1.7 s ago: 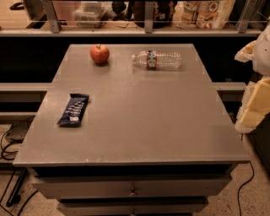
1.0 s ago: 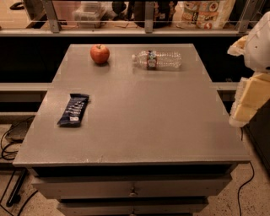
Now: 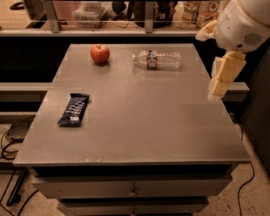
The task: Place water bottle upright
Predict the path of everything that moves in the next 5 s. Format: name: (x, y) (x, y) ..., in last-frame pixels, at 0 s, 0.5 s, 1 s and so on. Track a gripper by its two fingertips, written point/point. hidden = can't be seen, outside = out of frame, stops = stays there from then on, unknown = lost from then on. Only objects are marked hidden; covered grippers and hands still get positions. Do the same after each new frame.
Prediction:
robot gripper with yellow fingers: (213, 98)/(197, 38) (209, 94)/(194, 35) (197, 86)/(183, 32) (181, 77)/(167, 27) (172, 71)/(161, 24) (168, 68)/(160, 24) (167, 69)/(160, 25) (163, 72)/(160, 34) (162, 78)/(158, 45) (161, 79)/(157, 46) (159, 73)/(157, 49)

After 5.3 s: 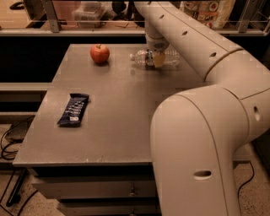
clear plastic water bottle: (155, 58) (157, 55) (158, 51) (162, 47) (170, 46) (176, 48) (181, 49) (182, 49) (182, 50) (181, 53) (181, 56)
robot gripper with yellow fingers: (159, 67)/(157, 51) (159, 65)/(158, 49) (160, 62)/(159, 46) (163, 58)/(163, 42) (168, 59)/(168, 42) (173, 62)/(173, 45) (175, 62)/(176, 46) (176, 62)/(178, 46) (175, 63)/(178, 47) (174, 64)/(177, 49) (173, 66)/(177, 51)

